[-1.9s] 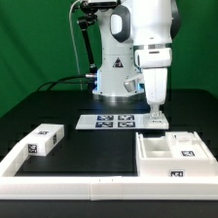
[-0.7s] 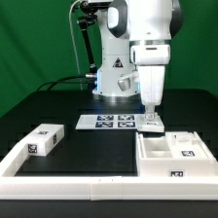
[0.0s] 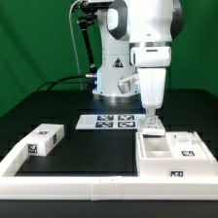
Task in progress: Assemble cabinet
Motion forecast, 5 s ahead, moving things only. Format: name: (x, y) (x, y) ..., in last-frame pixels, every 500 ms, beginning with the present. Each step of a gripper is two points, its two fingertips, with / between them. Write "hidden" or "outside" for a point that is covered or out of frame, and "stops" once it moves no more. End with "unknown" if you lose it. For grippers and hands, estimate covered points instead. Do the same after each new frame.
white cabinet door with handle: (151, 125) (151, 125) (152, 125) (152, 126) (151, 126) (150, 127) (149, 127) (149, 128) (148, 129) (147, 130) (148, 132)
gripper: (150, 122)/(150, 121) (150, 122)/(150, 121) (151, 122)/(151, 121) (151, 123)/(151, 122) (150, 123)/(150, 122) (150, 124)/(149, 123) (148, 125)/(148, 124) (147, 125)/(146, 124) (146, 126)/(145, 125) (146, 126)/(145, 125) (147, 129)/(146, 128)

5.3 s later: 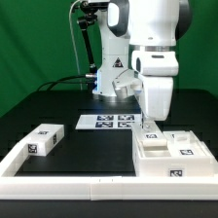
white cabinet door with handle: (148, 133) (150, 135) (153, 141) (158, 146) stops
gripper: (146, 129)/(146, 128) (149, 131)/(149, 130) (151, 137)/(151, 135) (156, 144)/(156, 142) (156, 144)/(155, 141) (155, 146)/(150, 134) (145, 123)/(148, 115) (148, 115)/(157, 109) (142, 117)/(166, 113) (142, 118)/(176, 114) (144, 122)/(182, 118)

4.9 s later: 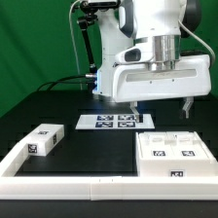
white cabinet door with handle: (157, 147) (157, 147) (157, 147) (157, 147) (157, 147) (157, 146) (152, 144) (152, 137) (153, 135) (155, 133) (154, 136)
white cabinet body: (172, 158) (172, 158) (172, 158) (172, 158) (172, 158) (172, 157) (167, 154) (166, 146) (166, 143) (167, 140) (168, 140)
gripper: (143, 122)/(181, 119) (141, 128)/(180, 125) (142, 141)/(180, 138) (140, 146)/(177, 142) (141, 154)/(178, 149) (150, 154)/(168, 152) (155, 152)/(156, 152) (152, 128)/(152, 128) (154, 105)/(155, 105) (156, 102)/(156, 102) (163, 95)/(163, 95)

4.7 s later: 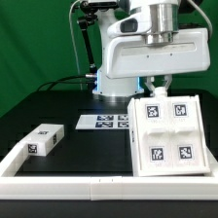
white cabinet door with handle: (155, 133) (153, 138) (154, 149) stops
white cabinet body: (167, 139) (168, 140) (169, 145) stops
gripper: (158, 99)/(158, 99) (166, 93)/(166, 93) (169, 94)/(171, 93) (135, 111)/(158, 109) (80, 112)/(115, 110) (78, 112)/(113, 110) (36, 117)/(71, 116) (30, 119)/(65, 118) (25, 120)/(59, 122) (21, 127)/(56, 128) (23, 131)/(58, 132)

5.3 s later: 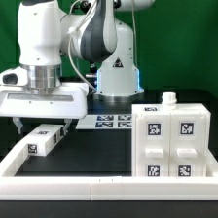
white rectangular cabinet top: (43, 139) (44, 138) (63, 123) (96, 99) (104, 95) (130, 78) (145, 73) (157, 75) (165, 79) (169, 84) (172, 88)
gripper: (24, 134)/(58, 135) (29, 134)/(53, 135) (51, 116)/(76, 116) (85, 94)/(112, 94) (86, 94)/(113, 94) (108, 75)/(137, 74) (132, 70)/(163, 69) (142, 70)/(175, 69) (146, 72)/(179, 70) (148, 81)/(182, 79) (151, 85)/(185, 83)

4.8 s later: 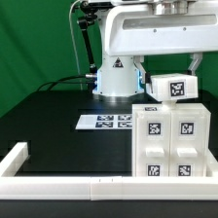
white cabinet door with handle: (154, 149) (155, 149) (156, 149) (157, 149) (155, 148) (154, 147) (155, 147) (157, 147) (161, 146) (160, 146) (159, 147)
white cabinet body: (170, 145) (170, 145) (171, 145) (172, 145) (171, 144) (170, 144) (170, 144) (173, 143) (176, 143) (176, 143) (174, 144)
white rectangular cabinet top: (171, 87) (172, 89) (173, 90) (173, 91) (168, 90) (169, 91) (171, 91) (176, 91) (179, 92) (177, 92) (173, 92)
gripper: (150, 82)/(184, 81) (153, 88)/(186, 86) (152, 89)/(185, 87) (152, 89)/(186, 87) (154, 87)/(188, 88) (160, 86)/(188, 88) (165, 85)/(187, 89) (174, 86)/(183, 90) (185, 85)/(183, 90) (185, 78)/(182, 83) (184, 73)/(185, 77)

